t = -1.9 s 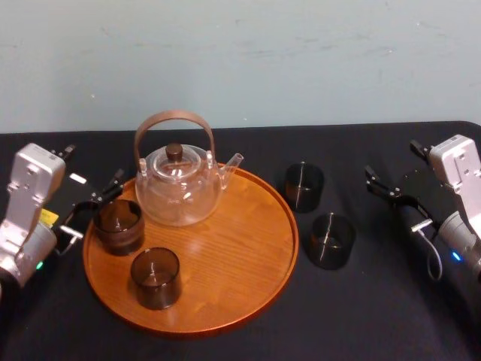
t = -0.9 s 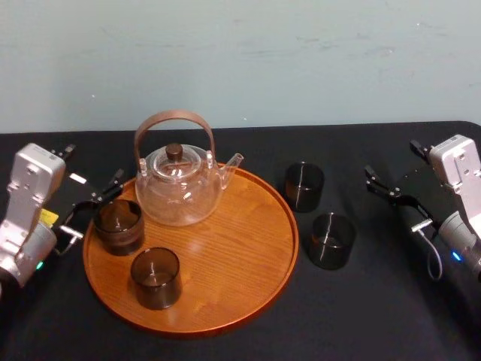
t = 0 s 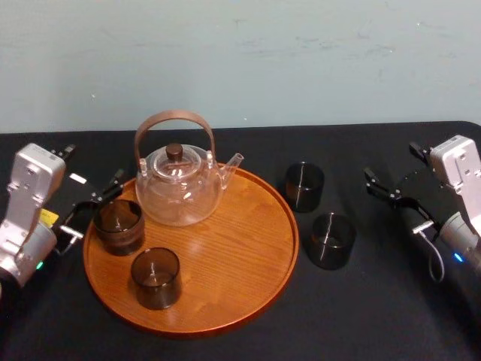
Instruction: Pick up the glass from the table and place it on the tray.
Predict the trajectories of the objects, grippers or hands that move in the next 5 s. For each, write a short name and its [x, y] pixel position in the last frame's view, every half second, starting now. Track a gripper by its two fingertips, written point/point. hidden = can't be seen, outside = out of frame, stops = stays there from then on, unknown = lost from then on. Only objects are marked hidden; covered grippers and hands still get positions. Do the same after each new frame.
robot's right gripper: [370, 168]/[412, 145] [375, 186]/[416, 164] [376, 219]/[414, 195] [366, 246]/[401, 218] [345, 266]/[376, 235] [336, 262]/[368, 233] [328, 257]/[359, 229] [320, 247]/[351, 221] [316, 247]/[347, 220] stops

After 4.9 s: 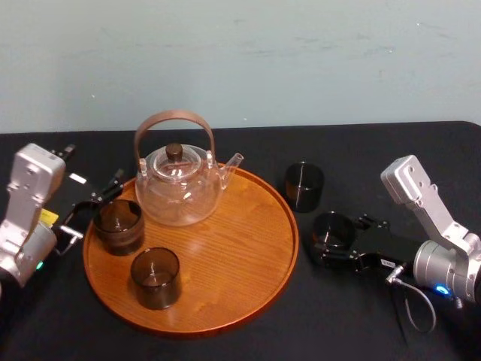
smoked glass cup: [332, 240] [332, 236] [320, 230] [284, 229] [251, 243] [237, 258] [235, 265] stops
robot's right gripper: [318, 244]/[345, 221] [320, 244]/[347, 220] [313, 234]/[339, 206] [270, 236]/[295, 204] [236, 253]/[258, 219] [223, 269]/[243, 234] [223, 275]/[243, 241] [225, 278]/[245, 244] [225, 280]/[247, 242] [225, 280]/[247, 242] [240, 285]/[262, 247]

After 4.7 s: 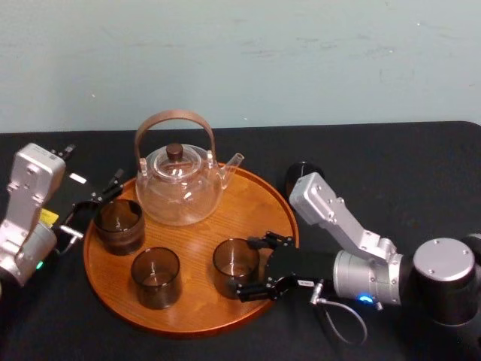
robot's right gripper: [226, 280]/[248, 242] [255, 290]/[276, 251] [309, 272]/[333, 237] [347, 234]/[378, 210] [340, 214]/[373, 194] [323, 201]/[356, 182] [311, 195]/[343, 176] [302, 187]/[334, 168] [293, 183]/[324, 163] [288, 182]/[319, 163] [286, 186]/[316, 166]

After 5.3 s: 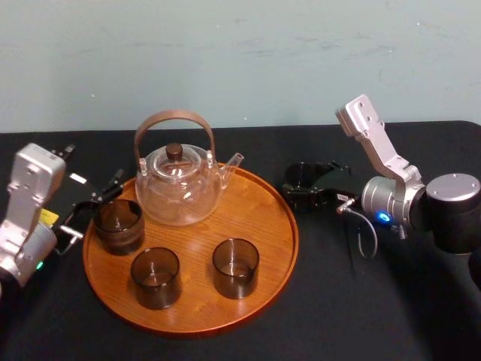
smoked glass cup: [304, 187] [302, 187] [304, 180] [307, 171] [287, 179] [267, 187] [256, 194] [257, 202] [259, 206] [258, 209] [258, 211]
robot's right gripper: [286, 186]/[317, 166] [287, 184]/[315, 167] [289, 183]/[317, 166] [293, 169]/[321, 148] [264, 175]/[291, 150] [244, 187]/[269, 160] [242, 195]/[267, 169] [244, 202]/[269, 177] [245, 207]/[270, 182] stops

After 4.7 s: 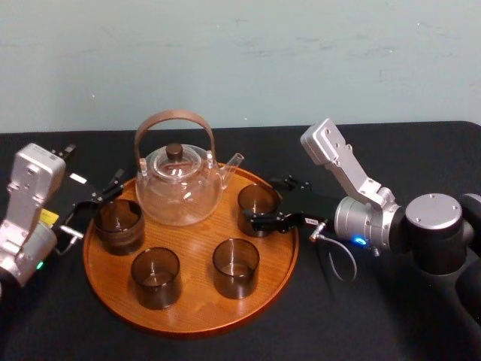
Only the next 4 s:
robot's right gripper: [245, 210]/[272, 183] [245, 210]/[272, 183] [256, 215]/[283, 187] [293, 221]/[319, 191] [328, 199]/[361, 174] [347, 174]/[386, 158] stops

